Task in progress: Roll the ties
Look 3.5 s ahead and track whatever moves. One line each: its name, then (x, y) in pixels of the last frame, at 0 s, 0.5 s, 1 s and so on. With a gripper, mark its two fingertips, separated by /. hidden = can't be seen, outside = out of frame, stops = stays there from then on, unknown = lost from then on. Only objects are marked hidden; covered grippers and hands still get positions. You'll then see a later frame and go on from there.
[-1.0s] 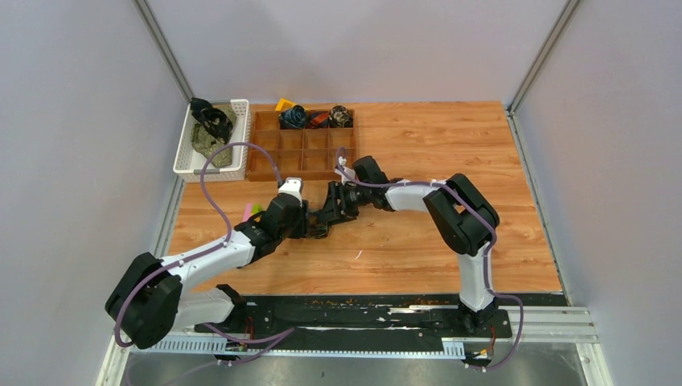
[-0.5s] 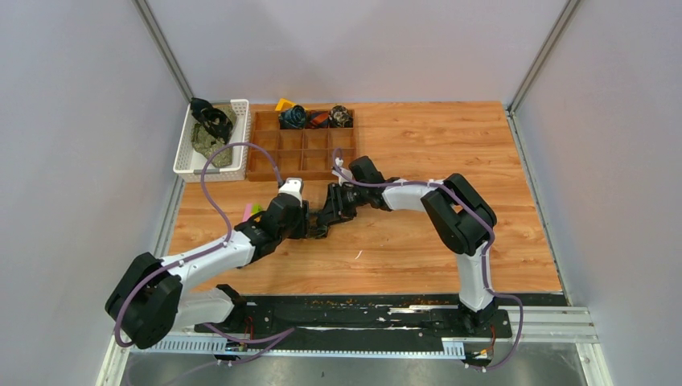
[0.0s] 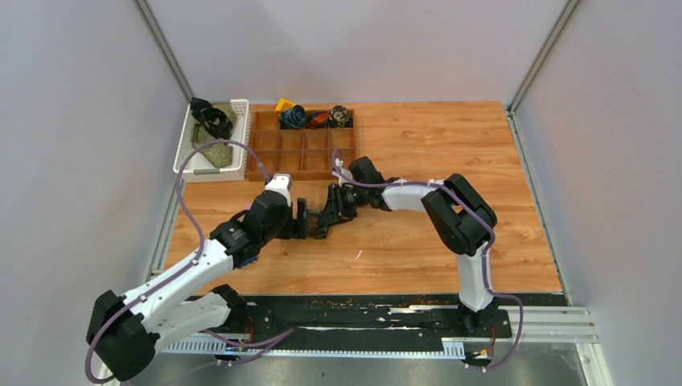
dark green rolled tie: (314, 224) (312, 204) (310, 143) (330, 128) (342, 136) stops
robot's left gripper: (283, 222)/(308, 224) (252, 216)/(283, 217) (230, 224)/(261, 223) stops
robot's right gripper: (319, 224)/(324, 224) (321, 212)/(326, 212) (319, 144)/(325, 144) (343, 126)/(350, 125) (350, 137)/(357, 136) (346, 140)/(355, 138) (340, 134)/(361, 129) (345, 125)/(371, 114)

